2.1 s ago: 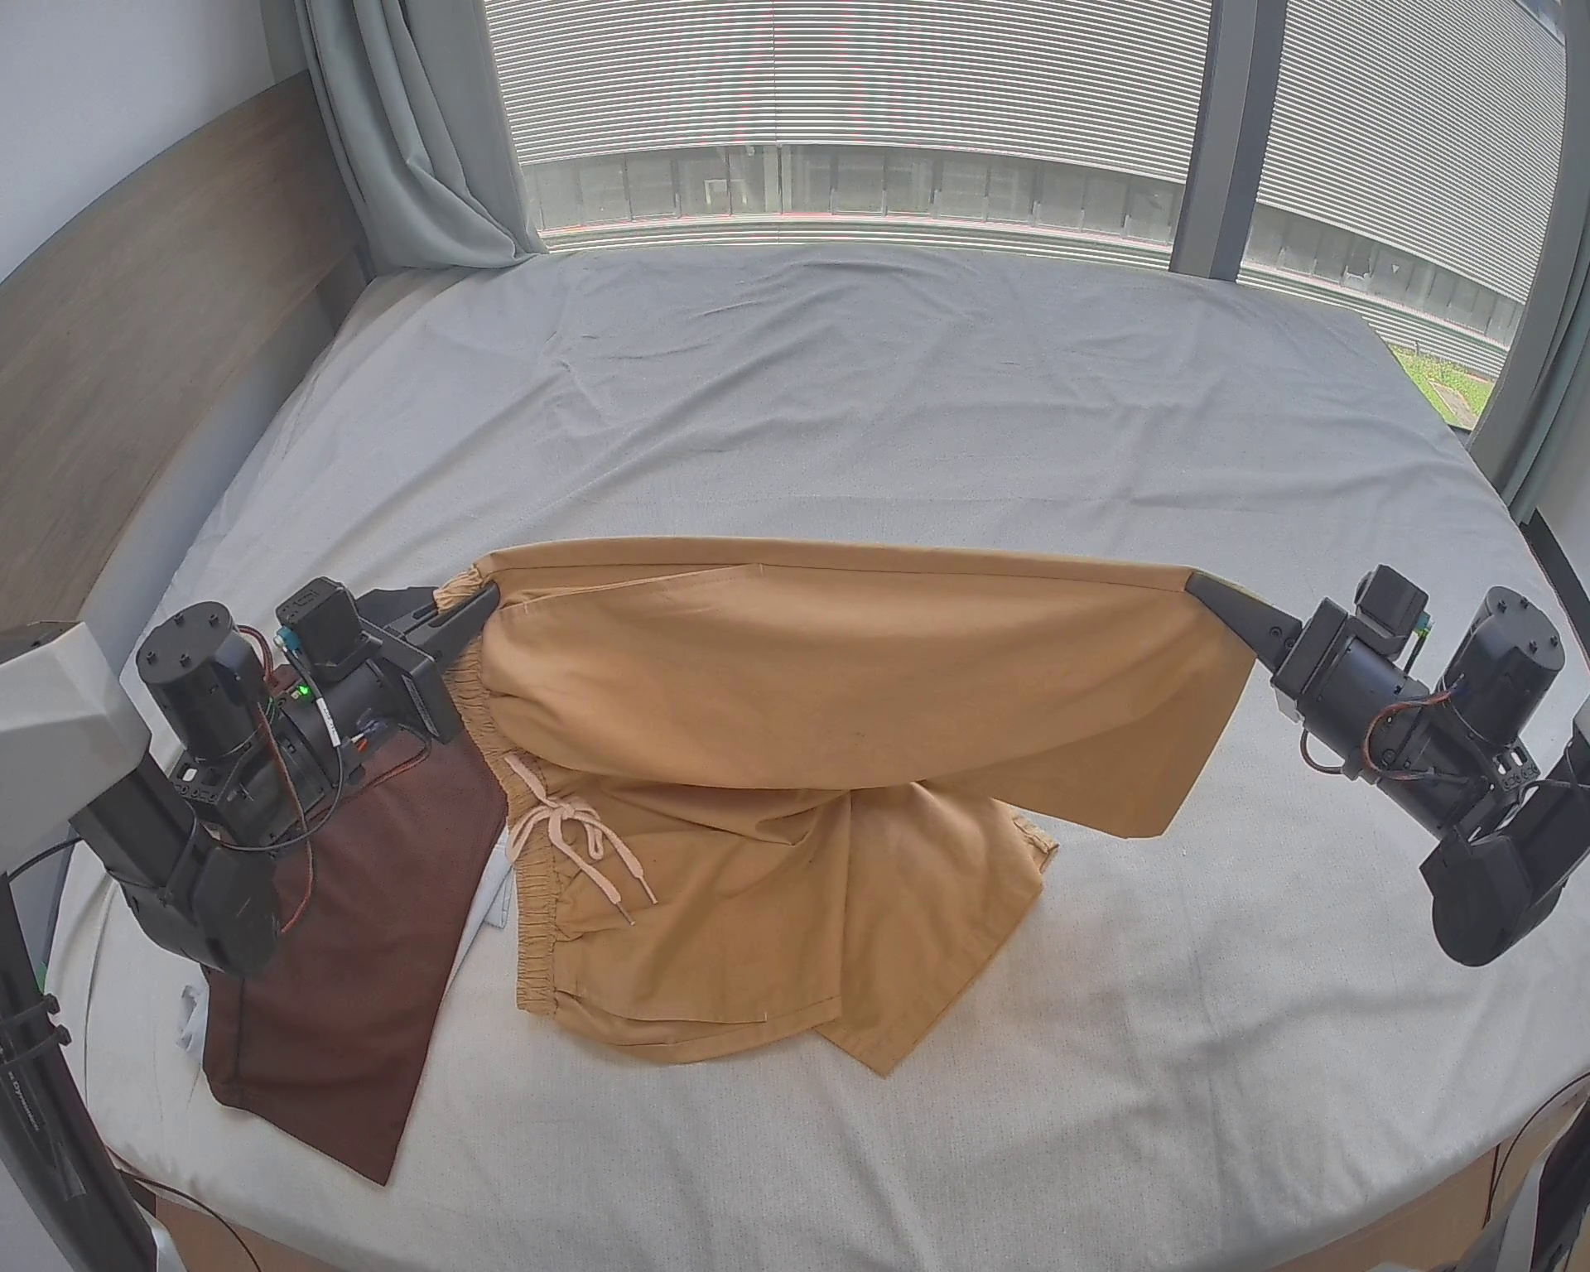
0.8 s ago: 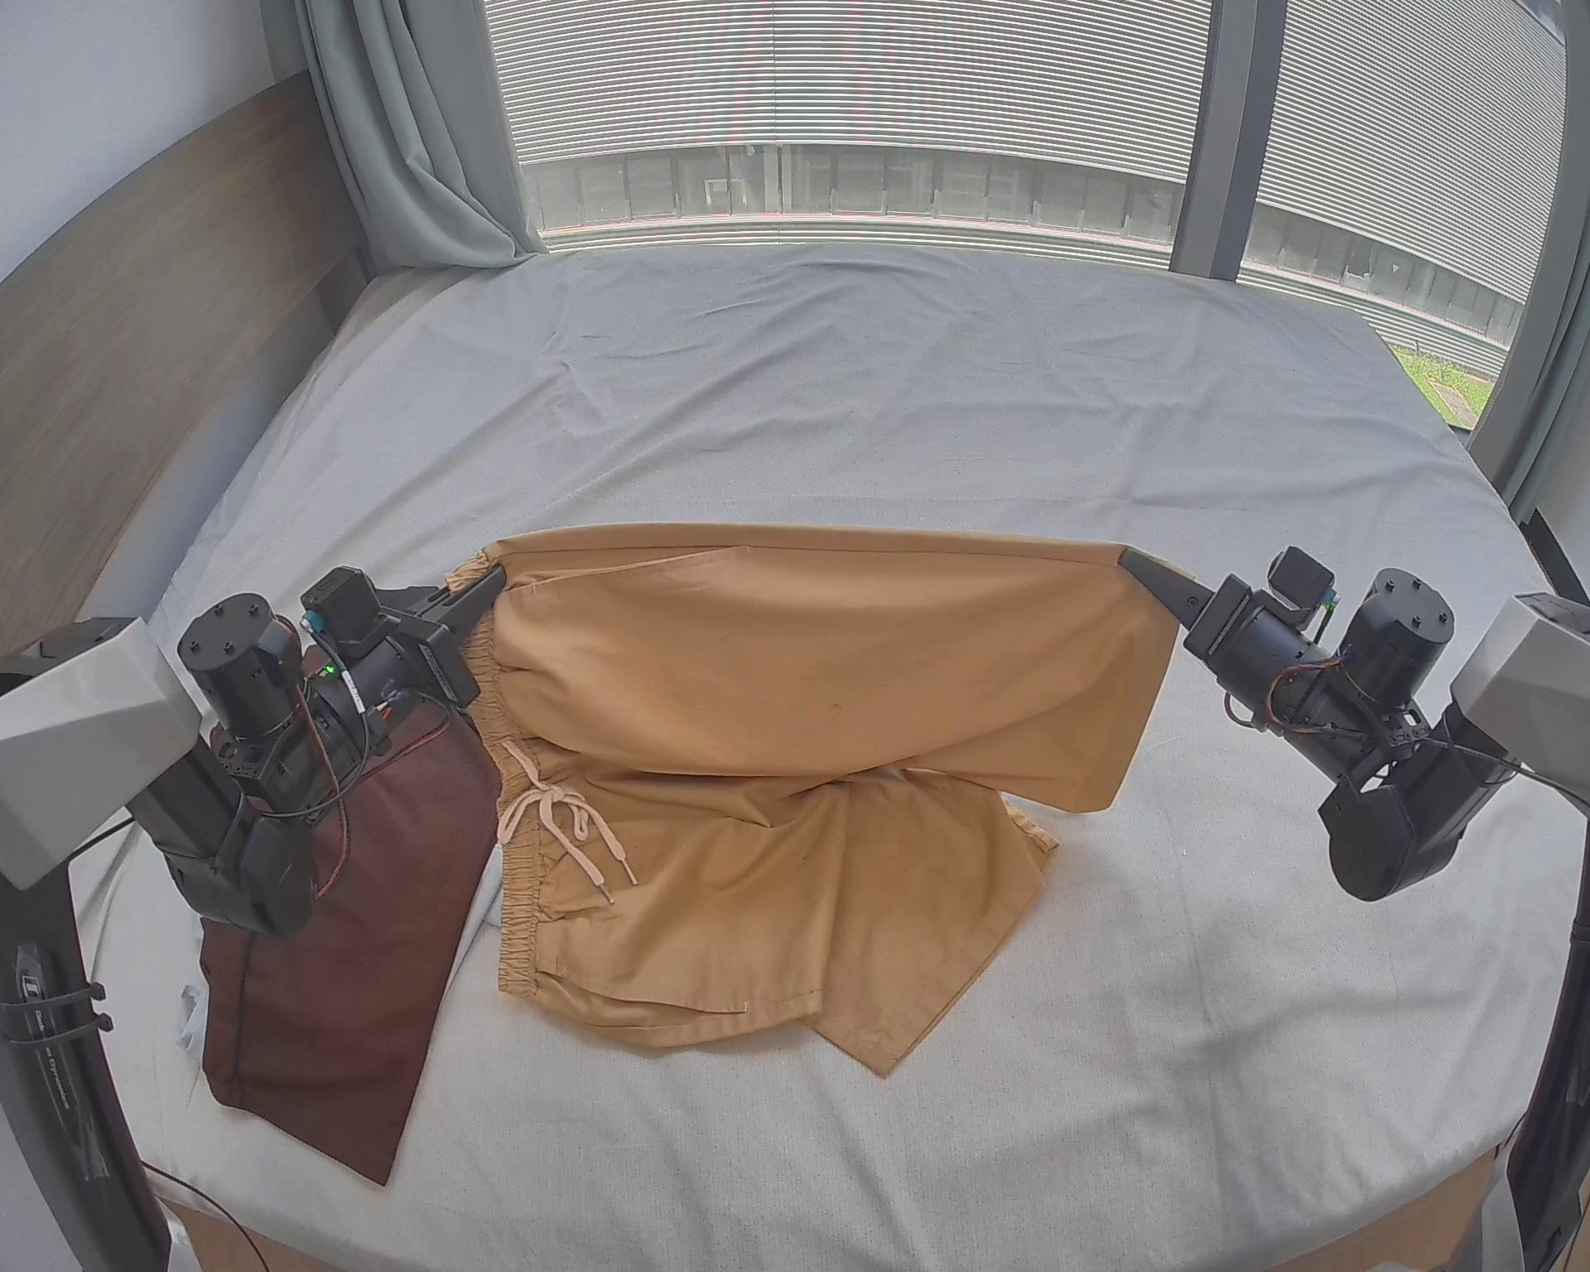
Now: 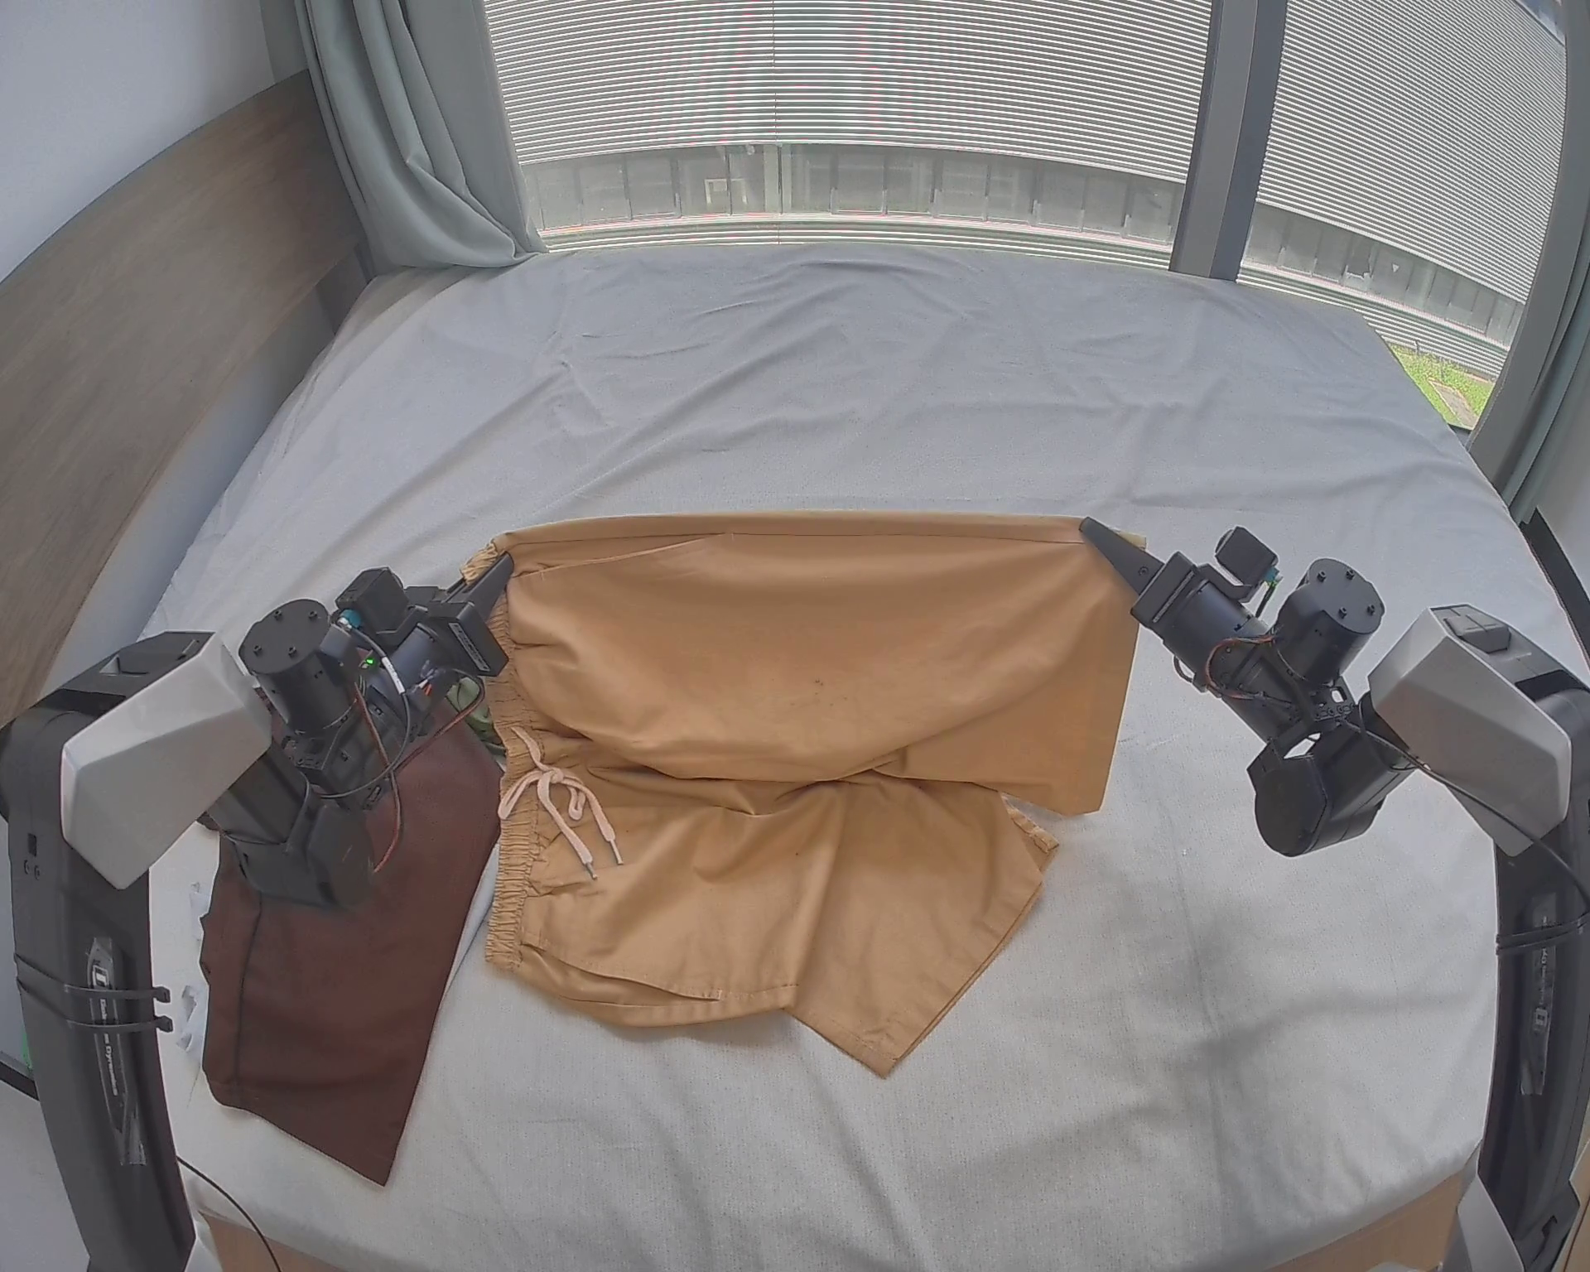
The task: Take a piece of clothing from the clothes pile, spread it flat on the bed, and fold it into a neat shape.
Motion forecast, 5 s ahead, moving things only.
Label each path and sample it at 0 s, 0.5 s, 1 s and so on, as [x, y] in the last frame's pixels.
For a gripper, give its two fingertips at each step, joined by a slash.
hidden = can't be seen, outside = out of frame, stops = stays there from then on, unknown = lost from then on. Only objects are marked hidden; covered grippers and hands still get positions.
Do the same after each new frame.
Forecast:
tan drawstring shorts: [785, 748] [788, 745] [789, 743] [791, 741] [792, 751] [792, 777] stops
robot's left gripper: [498, 564]/[503, 564] [502, 544]/[507, 543] [516, 553]/[520, 552] [518, 552]/[522, 551] [504, 550]/[528, 544] [506, 570]/[583, 547] [503, 599]/[583, 577] [458, 688]/[520, 692] [386, 757]/[438, 806] [405, 799]/[465, 849] [418, 815]/[485, 857]
robot's right gripper: [1092, 521]/[1094, 523] [1082, 520]/[1083, 521] [1088, 500]/[1090, 501] [1089, 493]/[1090, 494] [1089, 478]/[1095, 481] [1071, 508]/[1108, 527] [1069, 583]/[1110, 605] [1060, 663]/[1103, 669] [1059, 766]/[1096, 751] [1063, 784]/[1103, 778] [1051, 815]/[1095, 812]

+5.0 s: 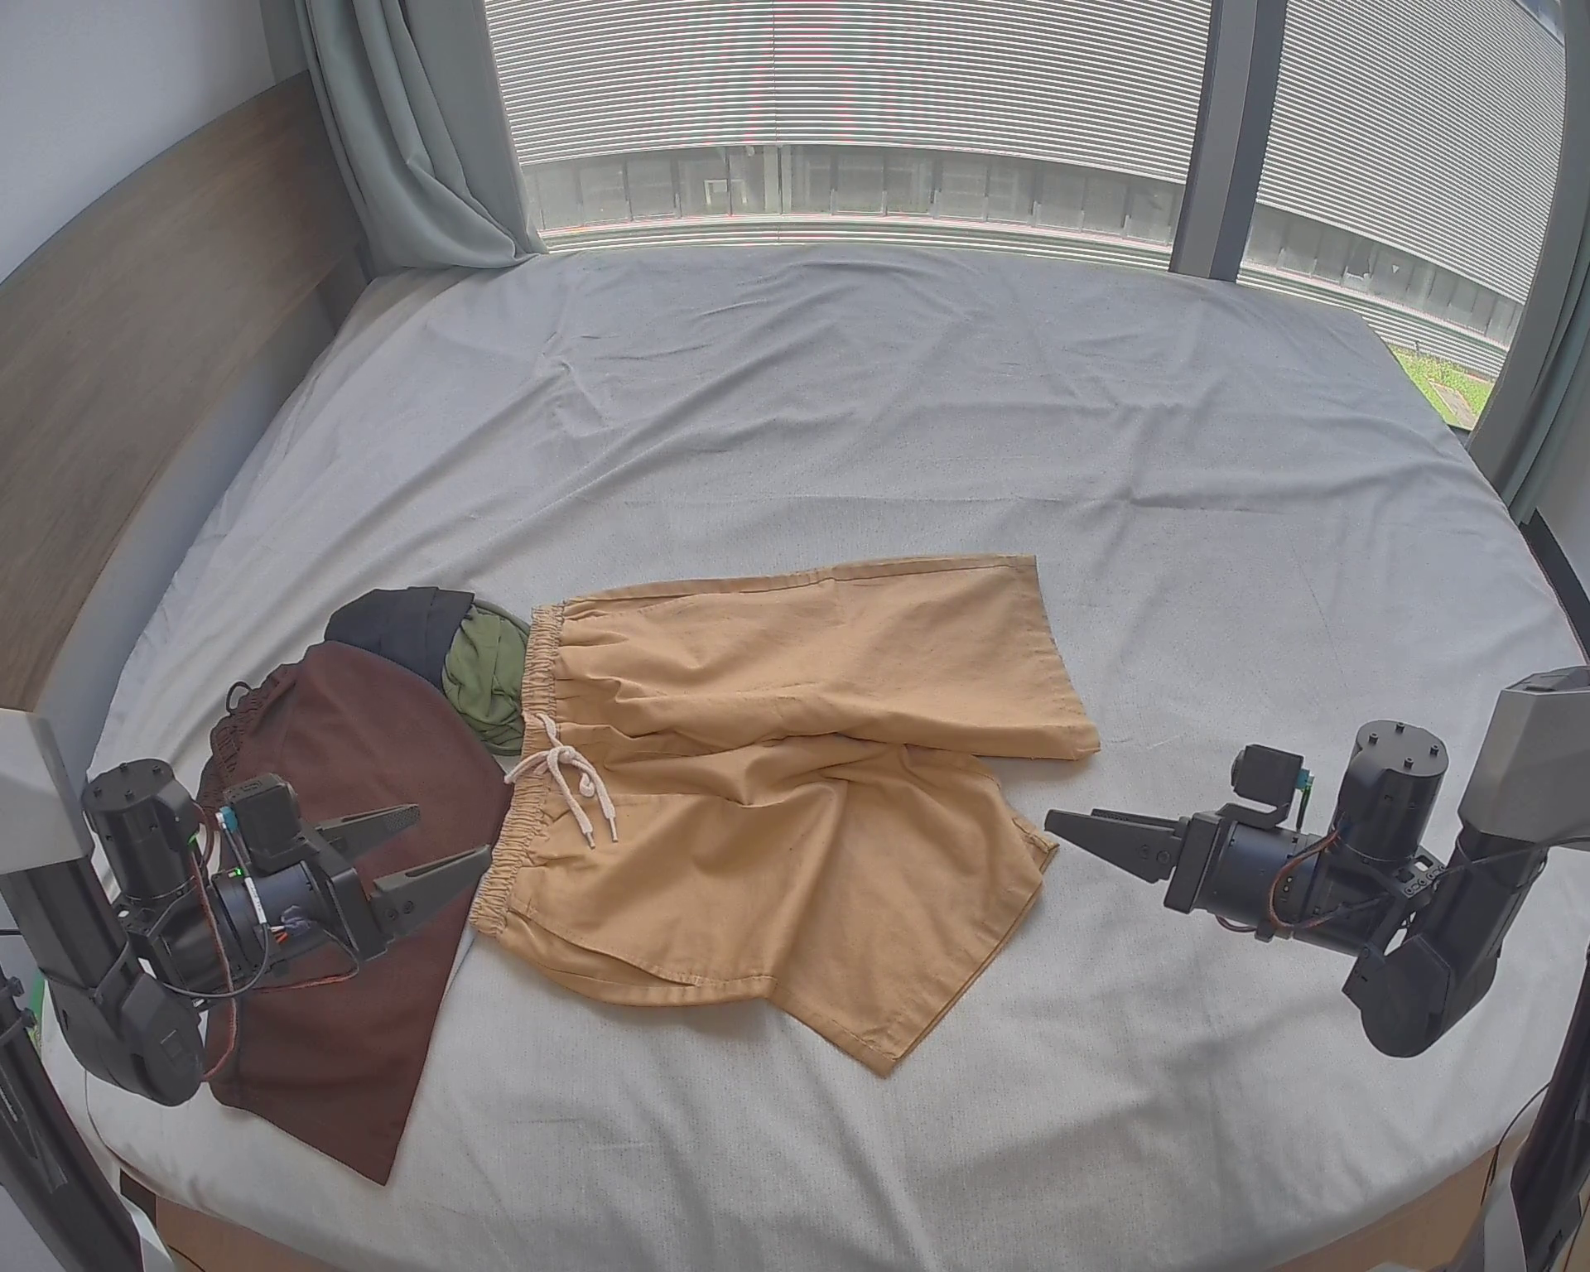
robot's right gripper: [1051, 815]/[1095, 812] [1031, 858]/[1081, 861] [1011, 886]/[1060, 904] [982, 861]/[1030, 894] [990, 820]/[1037, 854] [1018, 817]/[1028, 824] [1067, 775]/[1069, 777] [1079, 747]/[1082, 749] [1077, 733]/[1080, 735] [1058, 709]/[1113, 740] [1044, 840]/[1104, 842]

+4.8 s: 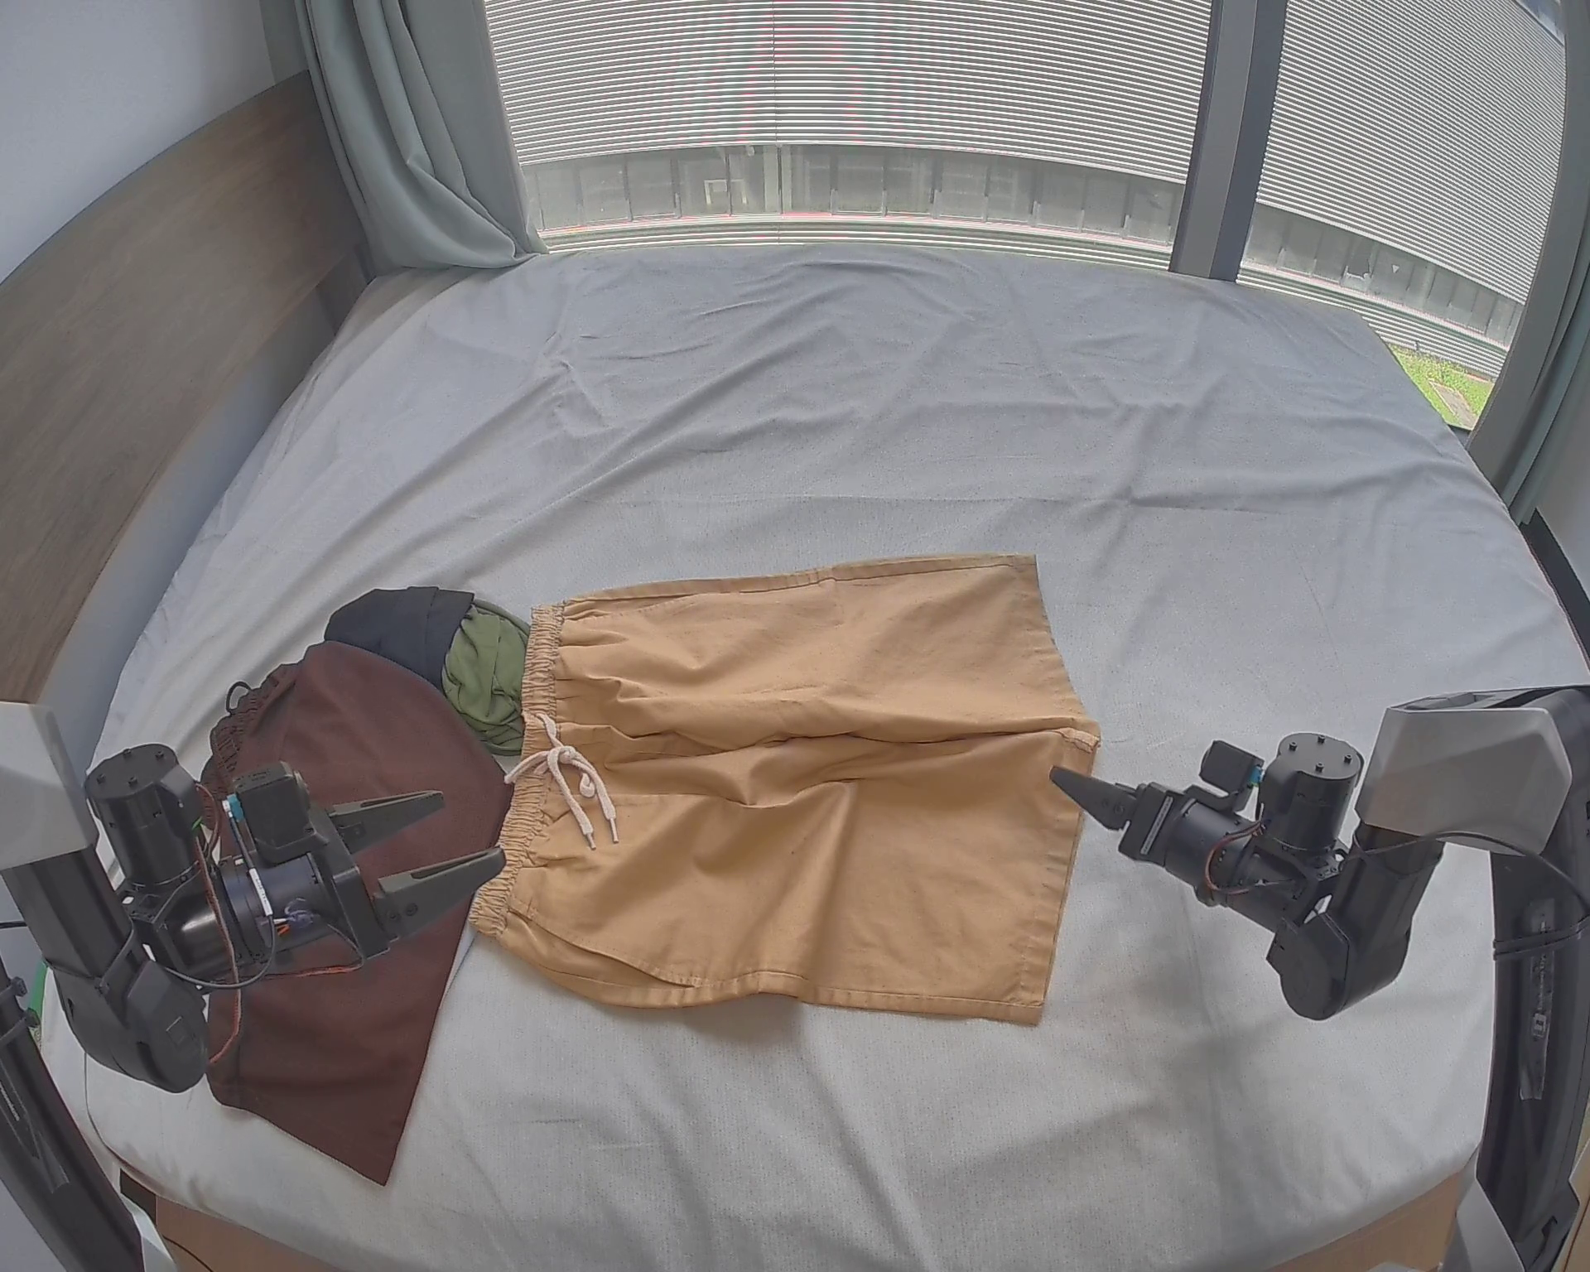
robot's left gripper: [441, 802]/[498, 858] [453, 815]/[502, 886] [443, 818]/[491, 887] [440, 817]/[488, 886] [440, 816]/[488, 885] [440, 818]/[489, 888] [446, 834]/[495, 901] [449, 867]/[497, 918] [460, 902]/[507, 922] [467, 925]/[519, 938] [474, 923]/[525, 929]
robot's right gripper: [1056, 770]/[1116, 786] [1020, 915]/[1081, 906] [1004, 953]/[1066, 942] [997, 990]/[1060, 979] [960, 1004]/[1023, 998] [993, 1000]/[998, 1000] stops

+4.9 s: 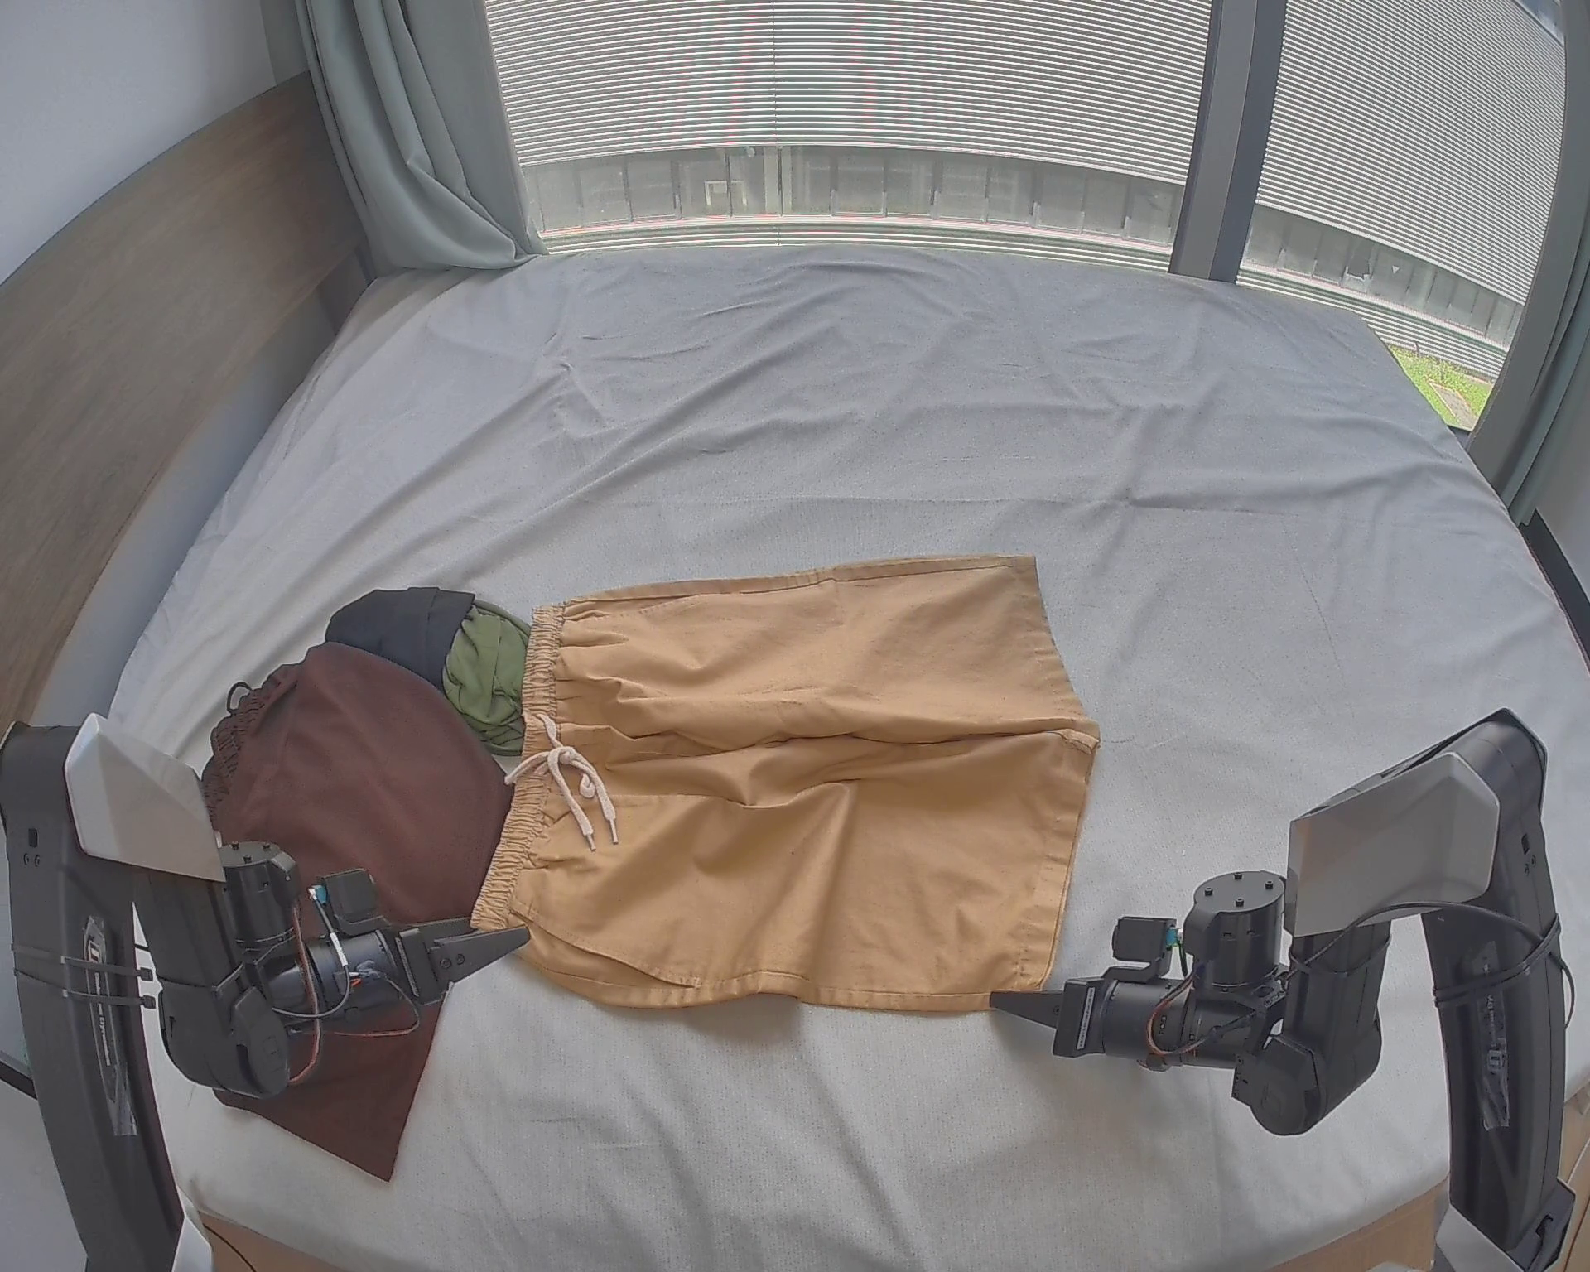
tan drawstring shorts: [807, 785] [807, 785] [807, 788] [807, 790] [812, 807] [817, 827] [817, 835] [814, 853] stops
robot's left gripper: [474, 925]/[525, 934] [480, 916]/[528, 912] [496, 917]/[533, 916] [505, 913]/[509, 913] [505, 950]/[508, 951] [508, 983]/[512, 985] [505, 1005]/[509, 1007] [498, 1038]/[501, 1042] [498, 1074]/[502, 1078] [497, 1077]/[500, 1081] [491, 1027]/[494, 1032]
robot's right gripper: [994, 993]/[997, 992] [994, 993]/[997, 992] [993, 992]/[997, 992] [1013, 986]/[1016, 985] [1067, 997]/[1071, 996] [1086, 1055]/[1090, 1053] [1094, 1063]/[1098, 1061] [1098, 1086]/[1102, 1084] [1104, 1109]/[1108, 1106] [1100, 1104]/[1104, 1101] [1100, 1039]/[1103, 1036]

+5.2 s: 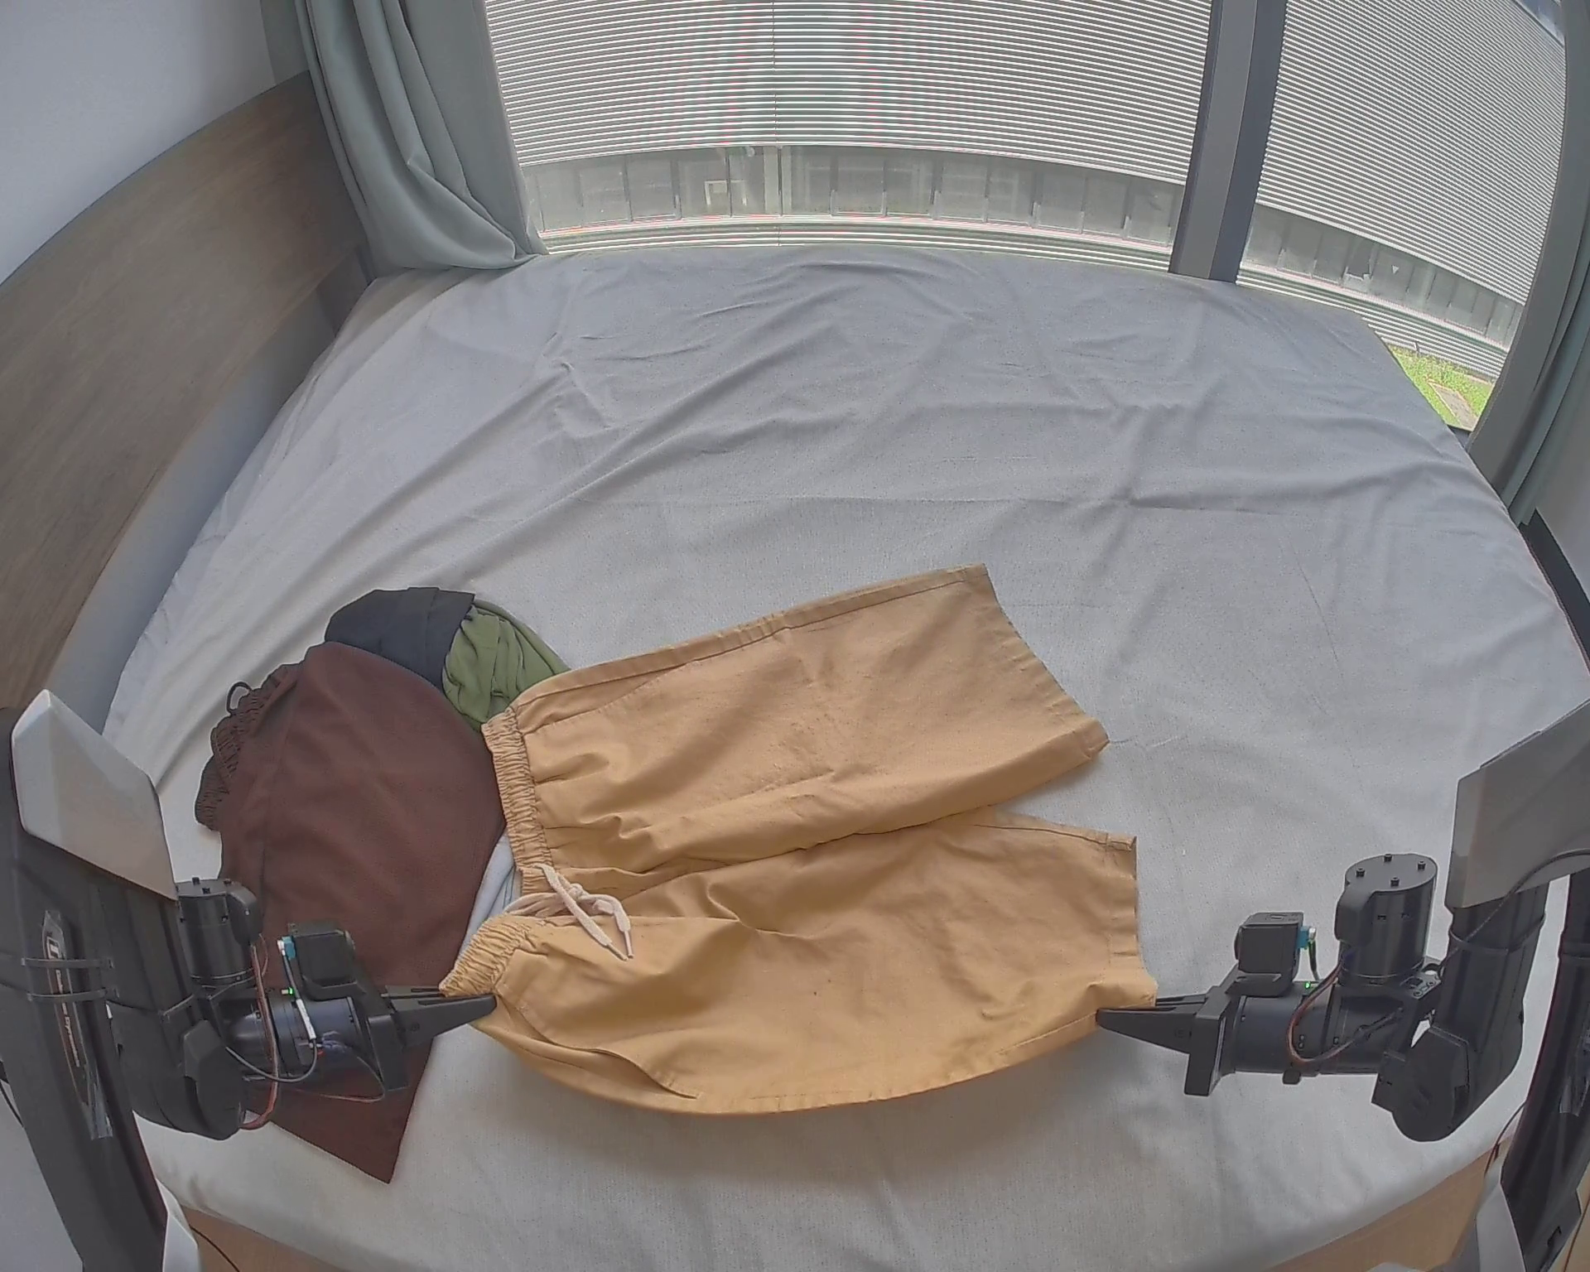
tan drawstring shorts: [810, 860] [805, 832] [805, 827] [807, 821] [807, 810] [807, 796] [806, 780] [805, 764] [808, 749] [813, 736] [809, 727]
robot's left gripper: [488, 999]/[491, 1003] [484, 918]/[487, 921] [489, 892]/[493, 895] [492, 876]/[495, 878] [486, 862]/[490, 865] [481, 847]/[484, 849] [474, 831]/[478, 833] [460, 810]/[464, 812] [455, 796]/[459, 796] [460, 790]/[464, 791] [460, 774]/[464, 774]
robot's right gripper: [1100, 1012]/[1104, 1009] [1105, 959]/[1108, 956] [1117, 944]/[1120, 941] [1130, 931]/[1132, 928] [1141, 915]/[1143, 912] [1147, 899]/[1149, 896] [1149, 868]/[1151, 865] [1135, 781]/[1137, 779] [1120, 700]/[1121, 699] [1106, 622]/[1107, 623] [1091, 548]/[1092, 550]

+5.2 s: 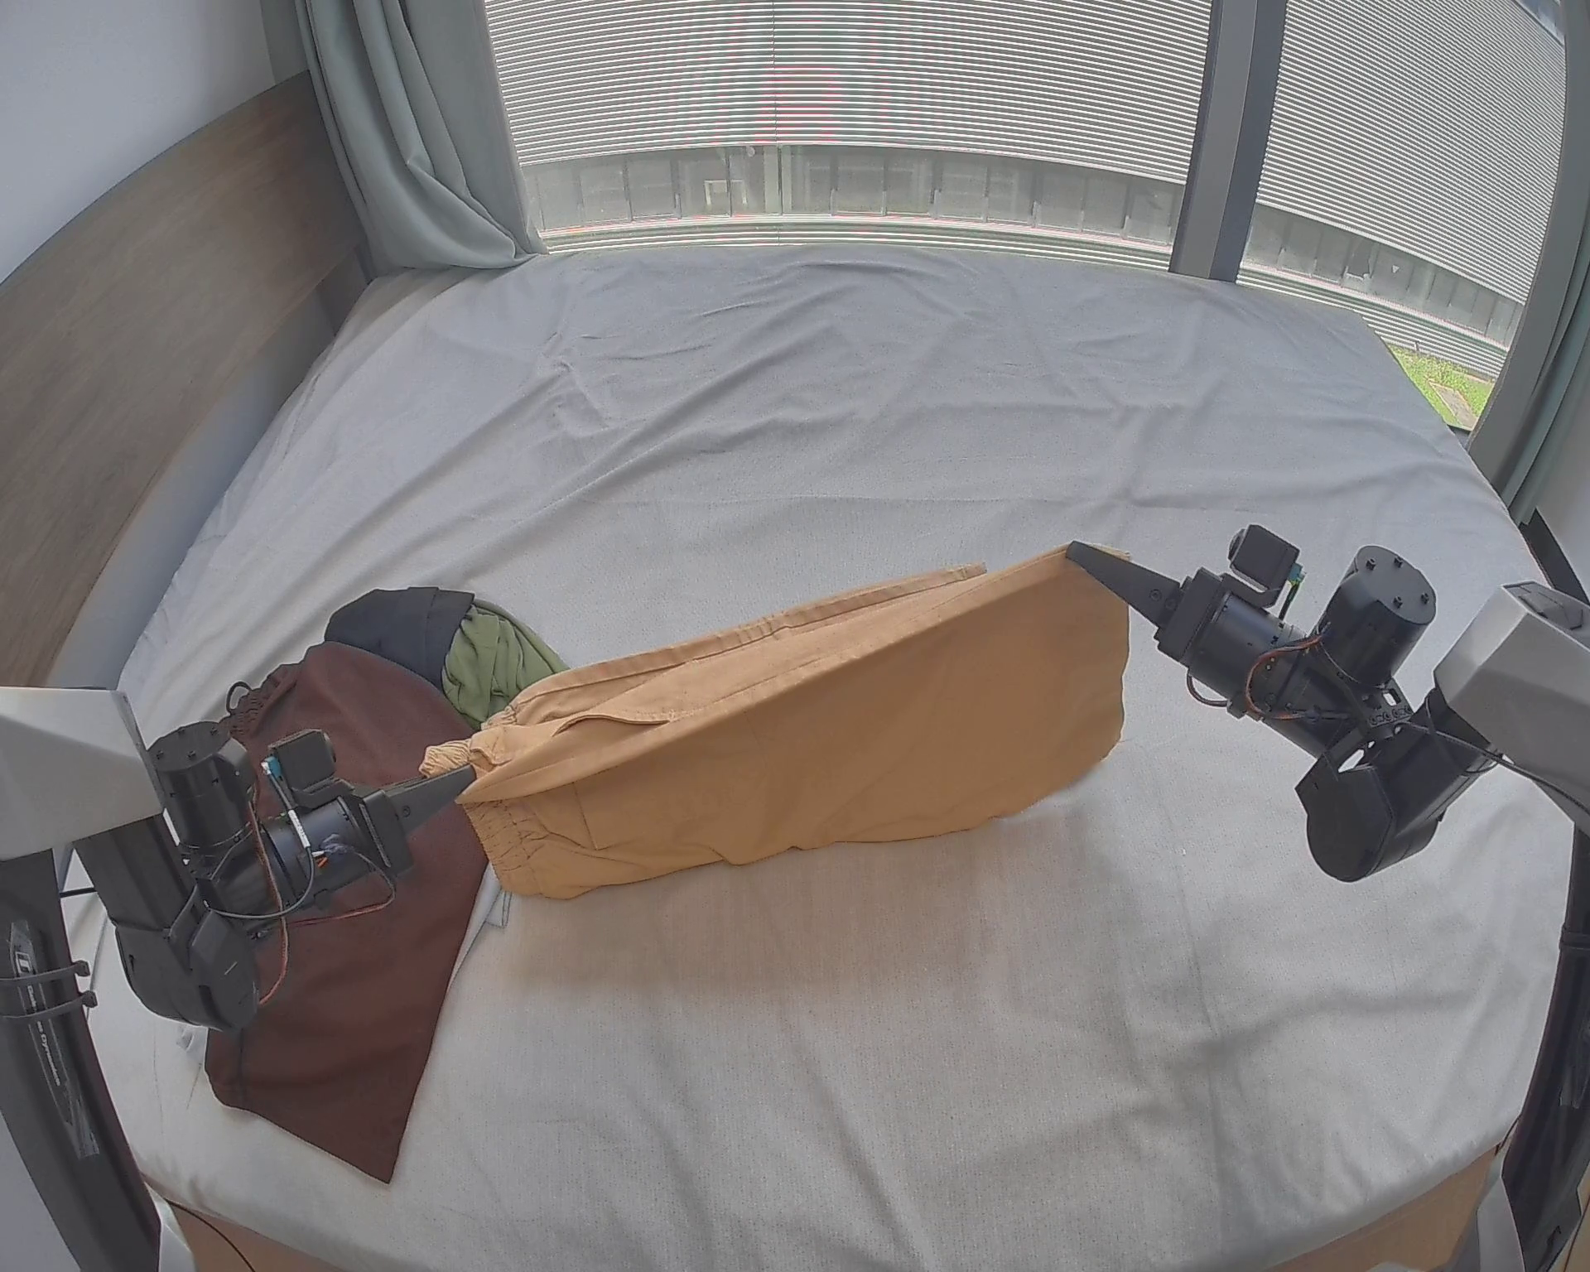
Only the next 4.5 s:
robot's left gripper: [466, 775]/[470, 775] [479, 749]/[483, 749] [490, 734]/[495, 734] [492, 734]/[496, 733] [465, 737]/[520, 727] [457, 731]/[517, 719] [453, 719]/[514, 707] [457, 698]/[522, 692] [456, 691]/[530, 706] [458, 697]/[531, 712]
robot's right gripper: [1077, 545]/[1079, 546] [1072, 538]/[1074, 539] [1048, 536]/[1050, 536] [1027, 558]/[1029, 559] [1022, 546]/[1035, 551] [1007, 549]/[1041, 563] [1000, 621]/[1043, 632] [1019, 658]/[1071, 676] [1013, 691]/[1066, 708] [998, 741]/[1052, 757]

